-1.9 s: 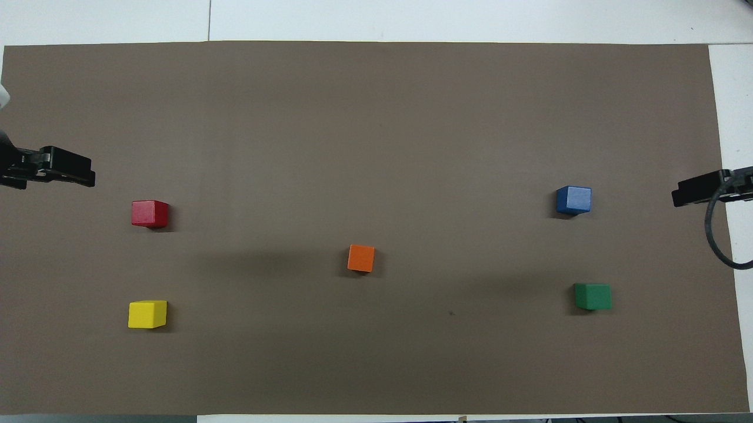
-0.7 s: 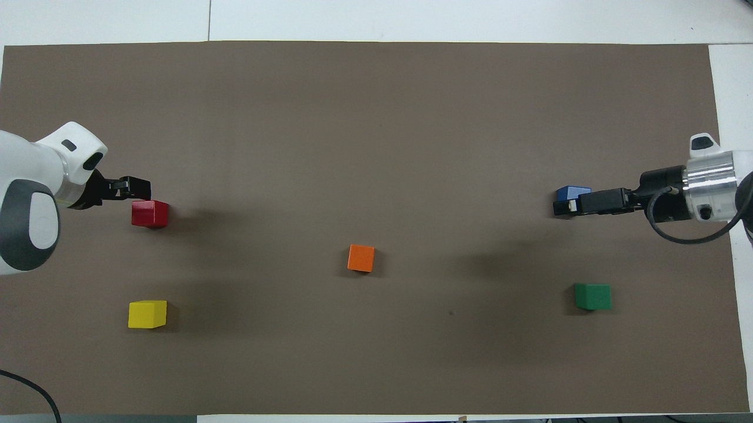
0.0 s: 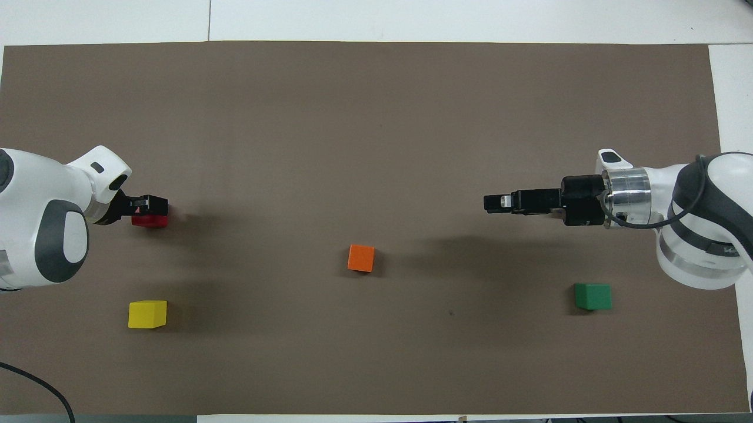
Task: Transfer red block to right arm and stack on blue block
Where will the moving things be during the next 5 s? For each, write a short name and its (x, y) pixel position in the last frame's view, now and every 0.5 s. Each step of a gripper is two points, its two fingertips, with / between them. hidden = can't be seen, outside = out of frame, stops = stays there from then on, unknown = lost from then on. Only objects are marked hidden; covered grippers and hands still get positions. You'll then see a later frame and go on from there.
red block: (149, 214) (149, 213) (140, 198) (184, 206) (284, 215) (347, 219) (358, 213) (349, 209) (340, 203) (340, 195) (408, 207)
robot's left gripper: (162, 209)/(118, 212) (164, 212)/(131, 215) (151, 190)/(127, 203) (202, 185)/(184, 219) (317, 197)/(314, 237) (369, 204)/(374, 242) (360, 192)/(370, 228) (355, 190)/(366, 225) (302, 156)/(318, 220) (152, 142)/(151, 205) (109, 173)/(71, 213)
robot's right gripper: (487, 206)/(484, 203) (445, 209)/(459, 200) (410, 214)/(437, 201) (389, 217)/(430, 200) (360, 210)/(402, 192) (338, 205)/(382, 193) (333, 204)/(369, 194) (335, 201)/(362, 193) (326, 202)/(351, 194) (336, 191)/(349, 182) (409, 202)/(406, 198)

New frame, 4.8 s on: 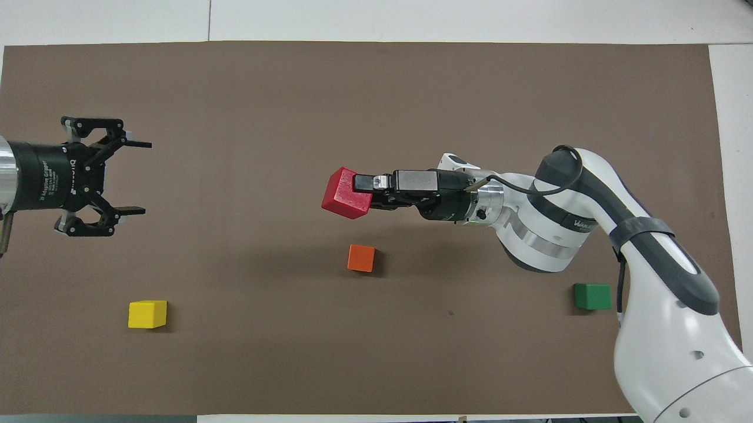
red block: (347, 194) (444, 219) (515, 230) (566, 223) (591, 211) (590, 206) (599, 207) (598, 204) (593, 200) (589, 197) (587, 196)
robot's left gripper: (122, 155)/(102, 209) (96, 173)/(45, 200) (101, 180)/(41, 192) (100, 185)/(39, 197) (105, 186)/(44, 198) (104, 185)/(44, 198) (98, 174)/(37, 188) stops
robot's right gripper: (365, 197)/(372, 191) (453, 209)/(444, 210) (524, 221)/(504, 228) (589, 214)/(563, 221) (598, 198)/(571, 201) (605, 191)/(579, 193) (611, 203)/(586, 205) (605, 196)/(580, 198) (601, 194)/(576, 195) (598, 189)/(563, 191) (609, 186)/(568, 187)

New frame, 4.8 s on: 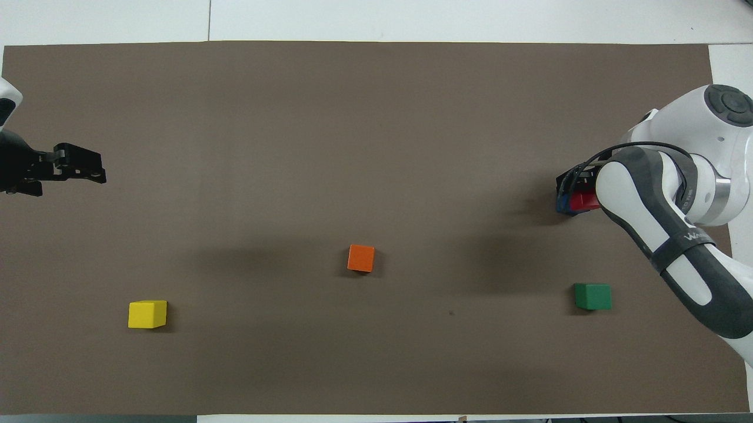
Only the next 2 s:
robot's right gripper: (602, 188)/(562, 190) (634, 173)/(588, 176) (695, 151)/(638, 163) (732, 189)/(670, 200) (744, 194)/(680, 204)

